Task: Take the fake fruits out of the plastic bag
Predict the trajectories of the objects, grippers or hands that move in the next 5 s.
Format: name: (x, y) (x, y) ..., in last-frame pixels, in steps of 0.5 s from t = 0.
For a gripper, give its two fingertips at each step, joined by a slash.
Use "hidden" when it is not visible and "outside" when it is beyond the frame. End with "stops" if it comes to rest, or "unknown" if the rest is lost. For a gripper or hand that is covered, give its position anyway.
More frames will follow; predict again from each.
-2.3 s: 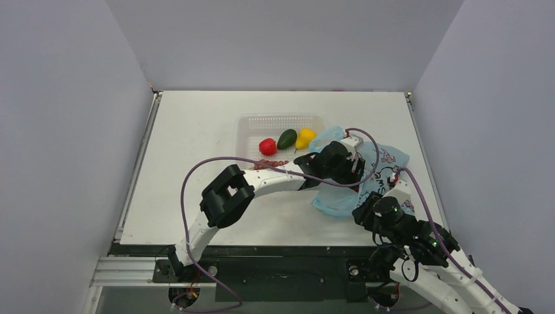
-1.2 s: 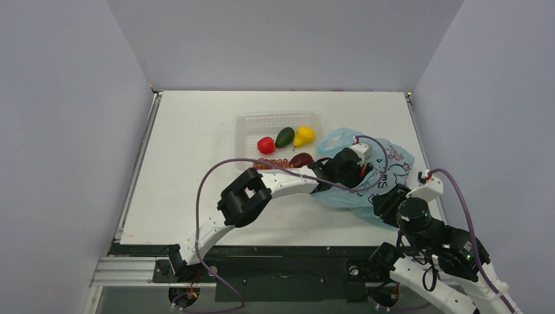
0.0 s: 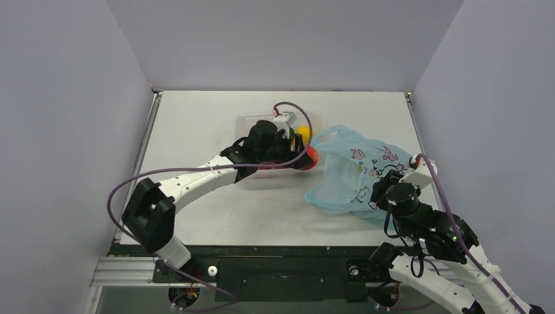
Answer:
light blue plastic bag: (360, 174) (360, 174) (359, 174) (359, 174) (358, 174) (358, 178) (357, 182) (357, 185) (359, 183) stops
red apple: (308, 158) (294, 151) (283, 146) (272, 142) (261, 137) stops
robot's left gripper: (300, 159)/(312, 162) (252, 138)/(269, 142) (247, 135)/(261, 139) (240, 132)/(262, 138) (247, 139)/(270, 144) (271, 157)/(288, 163) (313, 166)/(326, 175) (349, 191)/(359, 202) (352, 195)/(357, 199) (363, 189)/(368, 193) (350, 197)/(361, 205)
robot's right gripper: (375, 185)/(384, 188) (372, 183)/(381, 186) (372, 183)/(381, 186) (371, 183)/(380, 185) (361, 181)/(382, 185) (354, 182)/(371, 185) (365, 205)/(365, 205) (363, 207)/(363, 207) (365, 202)/(365, 202) (368, 195)/(368, 195) (369, 195)/(369, 195)

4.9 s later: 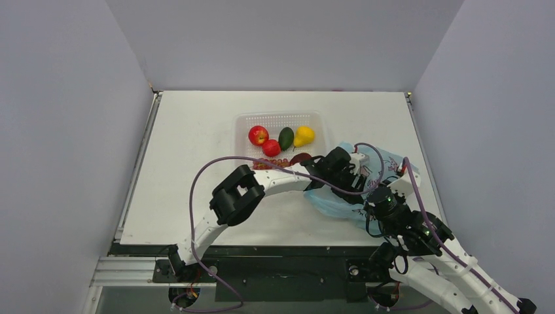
orange and green mango: hidden hidden (358, 197) (358, 197) (358, 198) (358, 197) (358, 196) (354, 187) (318, 186) (300, 190) (303, 187)
robot's left gripper: (353, 196)/(363, 203) (345, 197)/(360, 208) (342, 198)/(358, 212) (347, 194)/(364, 206) (355, 190)/(372, 201) (361, 188)/(372, 195) (356, 187)/(363, 191) (353, 168)/(361, 173) (319, 150)/(320, 150) (296, 142)/(308, 146) (286, 194)/(309, 192)

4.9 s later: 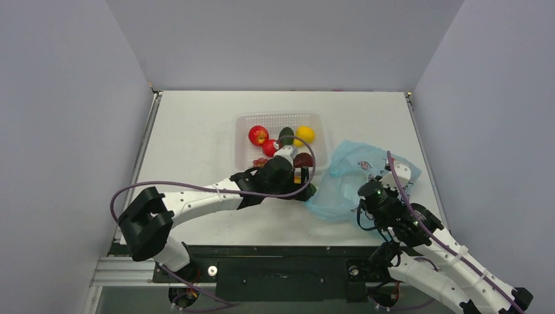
light blue plastic bag: (363, 184) (363, 184) (363, 184) (363, 184) (363, 184) (363, 184) (361, 184) (353, 188) (339, 194) (331, 201) (334, 202)
orange and green mango: (303, 187) (304, 186) (305, 185) (305, 183) (281, 158) (257, 149) (254, 149) (254, 149) hidden hidden hidden
robot's left gripper: (290, 190)/(312, 193) (287, 195)/(305, 182) (300, 186)/(307, 178) (292, 188)/(299, 182) (269, 158)/(279, 156) (237, 146)/(258, 139) (247, 145)/(267, 141) (302, 157)/(314, 165) (297, 147)/(309, 159) (292, 151)/(309, 160) (301, 159)/(318, 165)
robot's right gripper: (366, 193)/(366, 193) (366, 192)/(366, 192) (366, 192)/(366, 192) (366, 192)/(366, 192) (366, 192)/(366, 192) (366, 192)/(366, 192) (363, 193)/(363, 193) (349, 177)/(349, 177) (326, 159)/(326, 159) (319, 182)/(330, 184) (347, 170)/(367, 176)

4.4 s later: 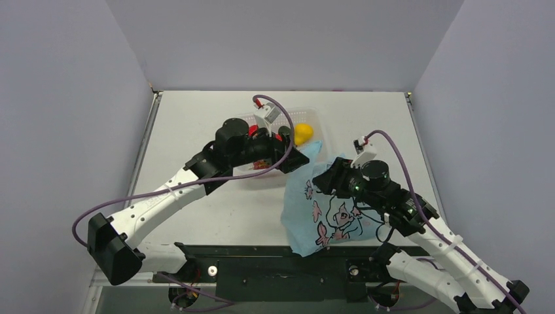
light blue plastic bag: (330, 201) (334, 202) (336, 205) (334, 207) (340, 196) (343, 193) (347, 193) (349, 196) (349, 199) stops
robot's left gripper: (292, 150)/(309, 159) (299, 157)/(317, 164) (320, 163)/(327, 166) (336, 185)/(340, 187) (342, 209)/(346, 210) (339, 210)/(344, 213) (330, 216)/(338, 221) (303, 196)/(317, 213) (294, 182)/(308, 202) (326, 205)/(336, 215) (321, 199)/(335, 209)
robot's right gripper: (315, 179)/(325, 181) (345, 171)/(365, 176) (352, 194)/(370, 203) (346, 200)/(359, 212) (363, 167)/(375, 180) (365, 168)/(382, 179) (338, 185)/(352, 191) (347, 205)/(347, 205) (343, 216)/(343, 216) (341, 224)/(341, 224) (344, 219)/(344, 219)

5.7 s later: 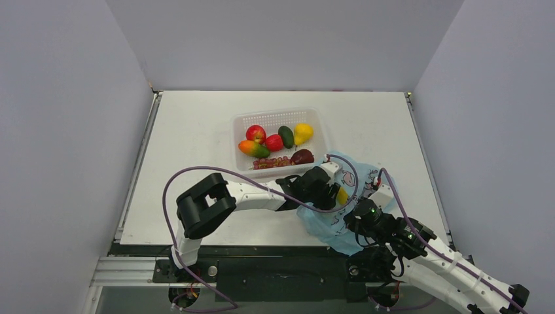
light blue plastic bag: (347, 203) (348, 202) (351, 200) (354, 199) (354, 199) (354, 195) (357, 181) (354, 191) (353, 199) stops
green apple: hidden hidden (308, 174) (268, 146) (266, 155) (265, 161) (265, 161) hidden hidden hidden (265, 161)
yellow lemon: (342, 196) (343, 194) (345, 193) (348, 191) (350, 191) (351, 190) hidden (349, 190) (349, 192) (350, 192) (355, 193)
robot's left gripper: (324, 196)/(334, 203) (325, 191)/(335, 199) (311, 170)/(321, 180) (253, 143)/(266, 143) (257, 155)/(271, 155) (254, 150)/(275, 151) (263, 144)/(282, 149) (298, 148)/(311, 159) (341, 195)/(353, 210) (336, 236)/(346, 254) (337, 225)/(348, 244)
robot's right gripper: (345, 218)/(345, 218) (348, 211)/(348, 211) (355, 207)/(355, 207) (362, 205)/(362, 205) (363, 204)/(363, 204) (364, 196)/(364, 196) (373, 157)/(373, 157) (360, 194)/(360, 194) (367, 223)/(367, 223) (366, 208)/(381, 222) (373, 203)/(373, 203)

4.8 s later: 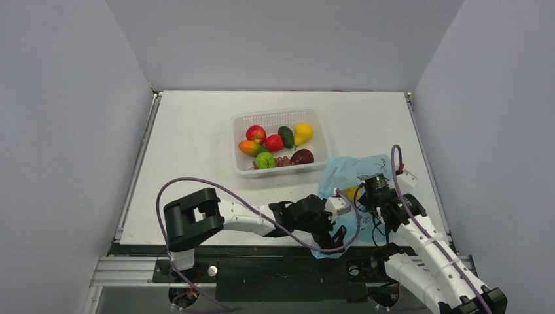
light blue plastic bag: (354, 203) (353, 201) (352, 198) (352, 196) (353, 192) (341, 188) (341, 191) (351, 184) (349, 183) (336, 195) (332, 200)
yellow lemon: (351, 193) (357, 193) (355, 192) (354, 190) (352, 184) (344, 182) (345, 185) (348, 183) (340, 183) (332, 192) (330, 195)
robot's left gripper: (334, 231)/(345, 250) (343, 189)/(357, 206) (342, 192)/(357, 202) (335, 200)/(349, 201) (320, 205)/(335, 207) (300, 192)/(317, 194) (309, 194)/(322, 196) (331, 177)/(331, 177) (336, 157)/(336, 157) (315, 191)/(319, 193) (308, 167)/(316, 173)
robot's right gripper: (368, 200)/(378, 208) (373, 203)/(373, 203) (371, 204)/(371, 204) (364, 190)/(383, 202) (368, 190)/(368, 190) (355, 184)/(355, 184) (356, 187)/(368, 192) (381, 186)/(385, 187) (388, 172)/(388, 173) (363, 172)/(386, 178) (347, 186)/(370, 189)

